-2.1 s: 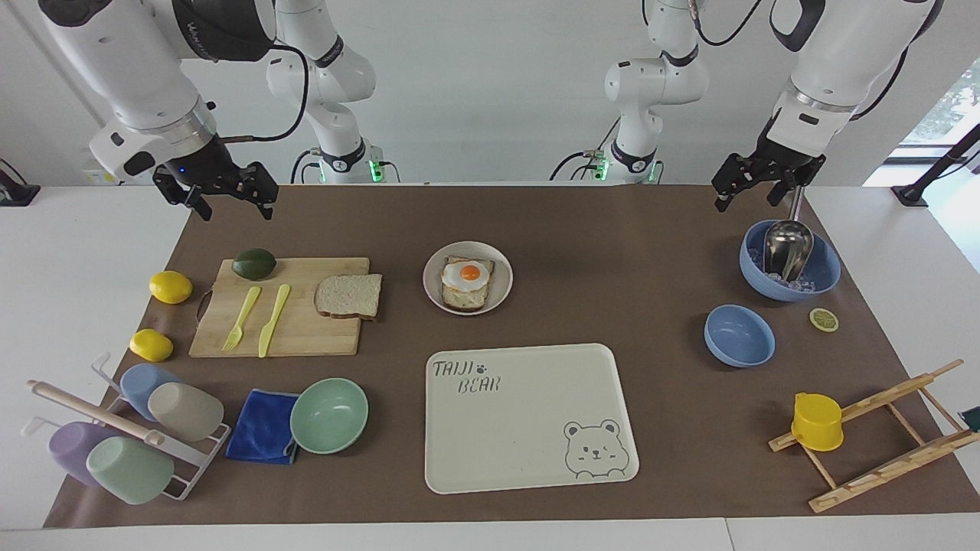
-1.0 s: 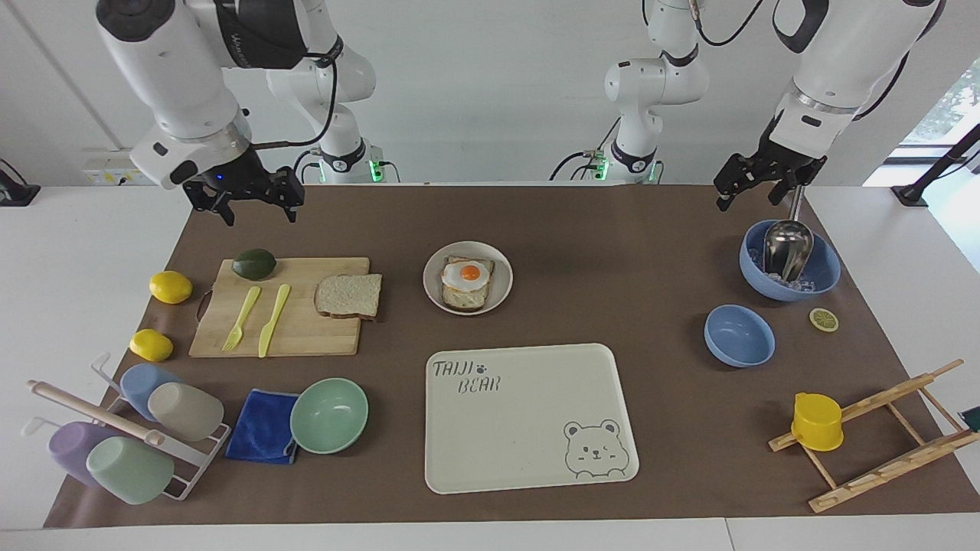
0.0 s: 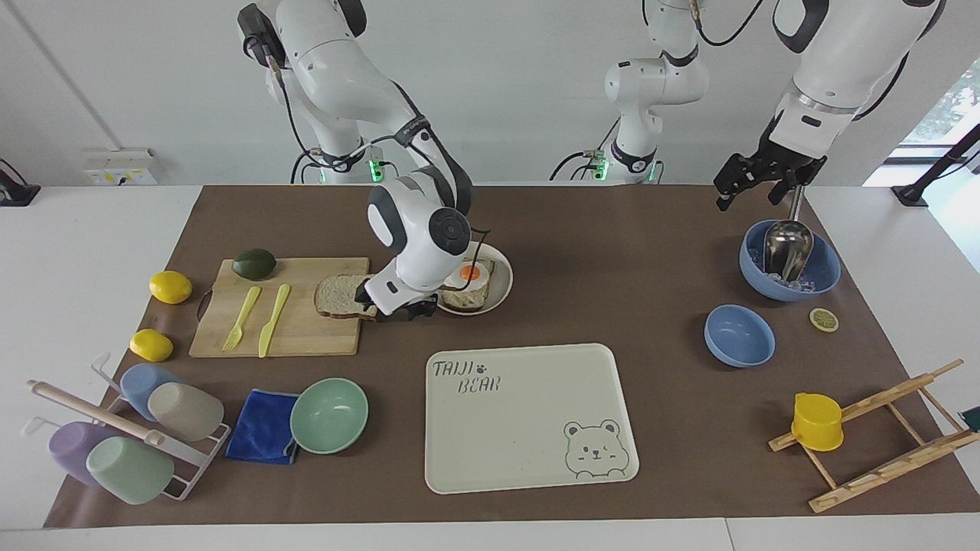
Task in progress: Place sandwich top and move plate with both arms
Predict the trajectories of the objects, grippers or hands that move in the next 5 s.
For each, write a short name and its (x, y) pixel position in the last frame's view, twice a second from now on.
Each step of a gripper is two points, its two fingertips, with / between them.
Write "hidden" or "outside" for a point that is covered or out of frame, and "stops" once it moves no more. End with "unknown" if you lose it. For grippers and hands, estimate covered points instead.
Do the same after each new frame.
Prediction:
plain bread slice: (348, 295) (348, 295) (348, 295) (345, 295) (363, 293) (434, 271) (458, 271) stops
robot's left gripper: (725, 206)/(772, 200) (725, 206)/(772, 200) (725, 206)/(772, 200) (725, 206)/(772, 200) (725, 206)/(772, 200) (724, 206)/(772, 199) (732, 206)/(778, 199) (730, 207)/(777, 199) (726, 207)/(772, 200) (703, 218)/(745, 214) (615, 236)/(655, 235)
robot's right gripper: (366, 306)/(407, 315) (359, 301)/(399, 310) (353, 294)/(391, 302) (358, 296)/(374, 299) (385, 285)/(389, 286) (460, 255)/(463, 255) (471, 262)/(475, 262) (478, 264)/(481, 265) (474, 260)/(496, 262) (440, 269)/(484, 276) (288, 257)/(341, 263)

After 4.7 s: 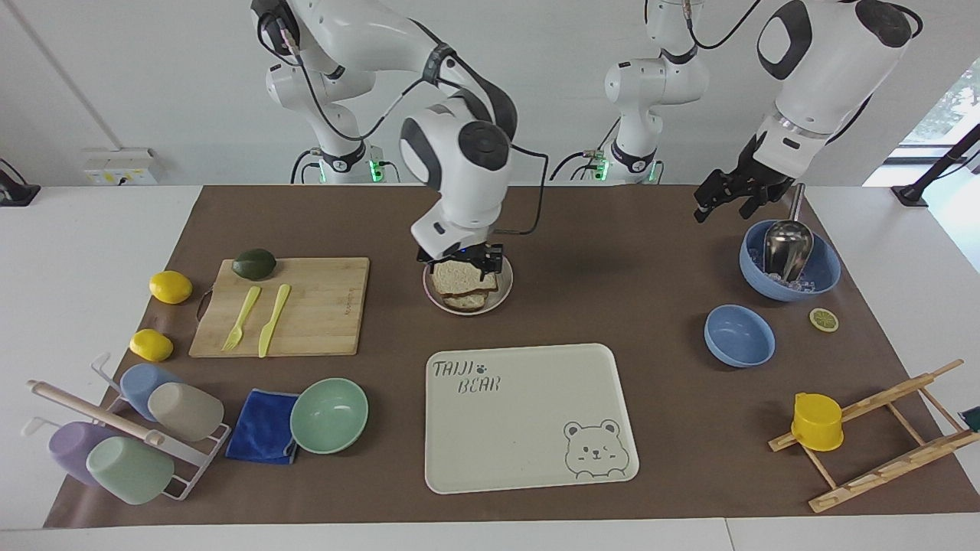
plain bread slice: (464, 272) (464, 272) (464, 272) (464, 272) (464, 272) (463, 275) (463, 283) (482, 292) (516, 325) (525, 364) (531, 401)
round white plate: (467, 277) (467, 277) (467, 277) (467, 277) (468, 277) (468, 279) (470, 284) (490, 292) (521, 322) (528, 359) (531, 396)
bread slice with fried egg: (467, 283) (467, 283) (467, 283) (467, 283) (467, 283) (467, 285) (470, 292) (490, 300) (522, 332) (529, 369) (533, 405)
robot's left gripper: (676, 224)/(717, 222) (571, 244)/(610, 243) (513, 287)/(549, 285) (510, 294)/(541, 292) (500, 287)/(531, 287) (505, 286)/(519, 285) (506, 280)/(509, 280) (528, 279)/(530, 279) (569, 305)/(570, 305) (571, 358)/(573, 357) (572, 375)/(573, 374)
robot's right gripper: (373, 278)/(421, 285) (239, 227)/(292, 230) (191, 219)/(242, 223) (176, 224)/(231, 224) stops

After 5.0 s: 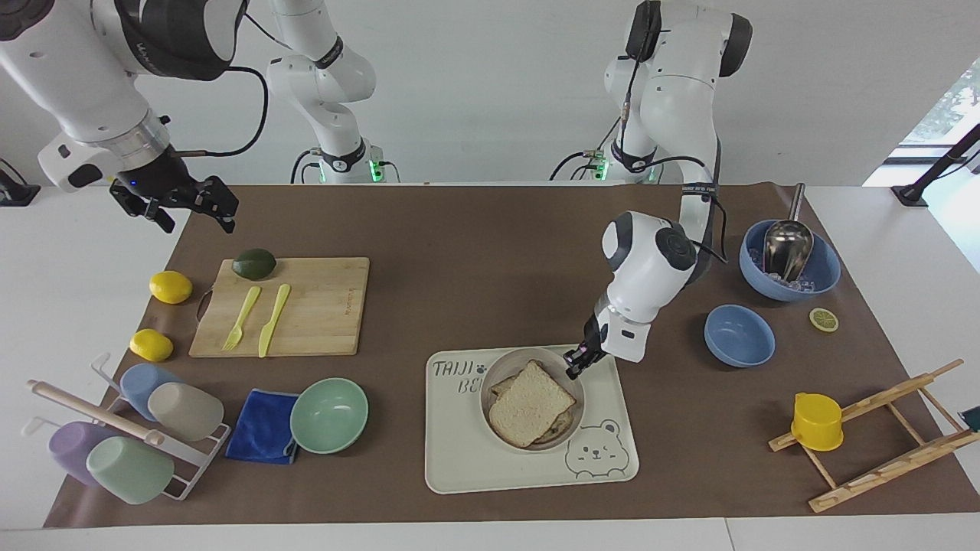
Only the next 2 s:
robot's left gripper: (572, 375)/(573, 375) (576, 377)/(596, 366) (656, 339)/(689, 323) (716, 257)/(758, 251) (711, 207)/(759, 204)

